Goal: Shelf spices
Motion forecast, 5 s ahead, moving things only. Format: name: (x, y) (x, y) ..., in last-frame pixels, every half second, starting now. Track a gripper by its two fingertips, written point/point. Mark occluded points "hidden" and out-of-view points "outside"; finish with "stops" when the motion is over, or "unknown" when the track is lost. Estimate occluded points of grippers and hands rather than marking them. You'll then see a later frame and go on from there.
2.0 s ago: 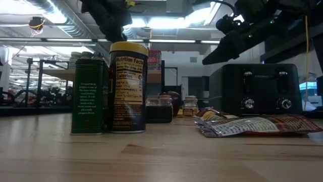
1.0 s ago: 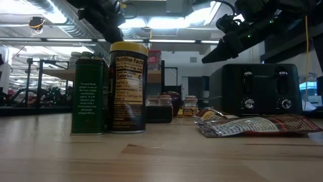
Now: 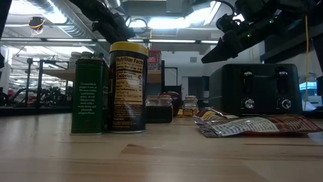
robot's left gripper: (137, 62)/(136, 62) (139, 61)/(138, 61) (140, 60)/(140, 60) (140, 52)/(140, 51) (127, 57)/(128, 57) (127, 65)/(127, 65) (130, 64)/(130, 64) (126, 57)/(127, 58) (142, 35)/(140, 31) (138, 25)/(131, 14) (119, 36)/(112, 16)

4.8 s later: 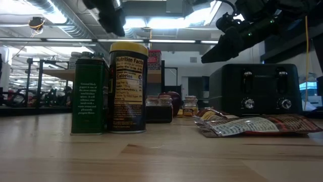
green black pepper tin: (90, 97) (90, 97) (90, 97) (90, 97) (90, 97) (91, 98) (91, 99) (90, 99) (89, 99) (101, 66) (114, 30)
robot's left gripper: (122, 35)/(115, 19) (104, 62)/(99, 45) (87, 77)/(89, 59) (92, 74)/(101, 56) (78, 81)/(84, 68) (62, 76)/(66, 71) (95, 62)/(106, 48) (92, 76)/(107, 66) (92, 88)/(107, 79) (85, 93)/(88, 91) (107, 39)/(107, 34)

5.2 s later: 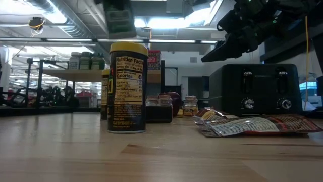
green black pepper tin: (119, 15) (119, 34) (121, 41) (125, 46) (127, 49) (129, 50) (129, 50) hidden hidden hidden hidden
robot's left gripper: (122, 16)/(122, 11) (127, 37)/(127, 36) (130, 55)/(130, 56) (134, 60)/(134, 61) (140, 58)/(139, 59) (141, 57)/(141, 58) (140, 55)/(140, 57) (128, 45)/(129, 46) (125, 62)/(126, 63) (127, 62)/(128, 63) (128, 62)/(130, 63)

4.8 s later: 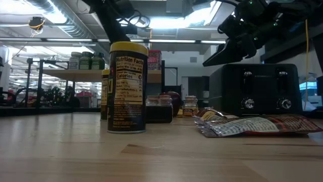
robot's left gripper: (127, 62)/(129, 63) (131, 60)/(134, 60) (126, 58)/(128, 59) (131, 48)/(135, 49) (139, 52)/(142, 53) (139, 63)/(142, 63) (141, 62)/(144, 62) (141, 62)/(143, 62) (139, 53)/(141, 52) (137, 57)/(139, 57) (133, 58)/(134, 59)

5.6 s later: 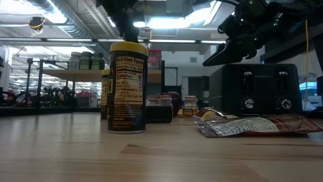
robot's left gripper: (138, 50)/(139, 51) (134, 51)/(137, 52) (137, 57)/(140, 58) (138, 60)/(141, 61) (139, 59)/(141, 59) (140, 50)/(143, 50) (131, 54)/(133, 55) (130, 55)/(132, 56) (133, 33)/(135, 33) (130, 42)/(130, 40) (126, 47)/(123, 44)
robot's right gripper: (207, 60)/(203, 61) (207, 60)/(203, 61) (207, 61)/(203, 62) (205, 65)/(201, 66) (204, 65)/(201, 66) (204, 65)/(201, 66) (204, 65)/(201, 65) (204, 64)/(201, 65) (203, 63)/(200, 64) (202, 60)/(199, 61) (196, 53)/(190, 57)

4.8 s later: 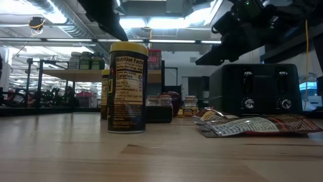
yellow-lidded seasoning canister: (112, 95) (112, 95) (112, 95) (111, 95) (110, 94) (109, 93) (97, 81) (82, 67) (67, 52) (68, 53) (67, 58)
robot's left gripper: (127, 41)/(125, 37) (120, 53)/(117, 49) (121, 39)/(118, 34) (119, 59)/(117, 50) (118, 79)/(115, 76) (117, 80)/(115, 78) (107, 35)/(110, 32) (78, 32)/(87, 32) (67, 42)/(77, 45) stops
robot's right gripper: (202, 53)/(196, 58) (187, 56)/(181, 60) (174, 59)/(170, 64) (174, 61)/(171, 66) (174, 62)/(171, 66) (174, 62)/(171, 66) (172, 58)/(169, 61) (166, 61)/(164, 63) stops

